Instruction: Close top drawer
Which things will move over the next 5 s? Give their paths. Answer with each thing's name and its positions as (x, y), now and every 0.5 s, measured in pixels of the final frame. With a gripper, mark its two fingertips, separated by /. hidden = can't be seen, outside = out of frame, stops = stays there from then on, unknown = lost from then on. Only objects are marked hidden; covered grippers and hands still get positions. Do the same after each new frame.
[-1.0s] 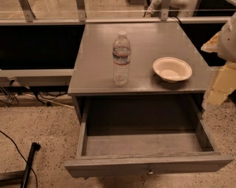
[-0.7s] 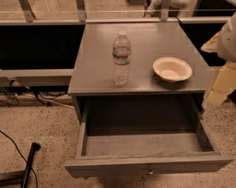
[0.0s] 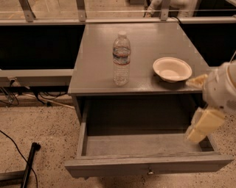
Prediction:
grey top drawer: (146, 137) (146, 137) (146, 137) (146, 137) (146, 137) (146, 137) (146, 137) (146, 137) (146, 137) (145, 133) (143, 123)
robot gripper with yellow fingers: (187, 83)/(188, 140) (182, 105)/(179, 165) (181, 111)/(177, 169) (180, 134)/(178, 171) (185, 161)/(185, 169) (184, 167)/(184, 173) (183, 173)/(183, 178) (180, 177)/(180, 181) (171, 177)/(172, 181) (165, 169)/(165, 173) (156, 153)/(156, 157)

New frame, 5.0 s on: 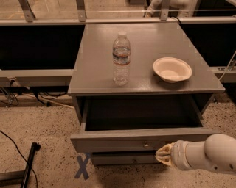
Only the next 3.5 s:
grey top drawer: (143, 123) (143, 122) (143, 120) (142, 116) (141, 114) (141, 112) stops
robot gripper with yellow fingers: (156, 153)/(156, 157) (156, 148)/(156, 152) (157, 143)/(157, 147) (158, 137)/(158, 141) (156, 132)/(156, 136) (153, 127)/(154, 131) (156, 130)/(156, 133) (159, 134)/(159, 138)

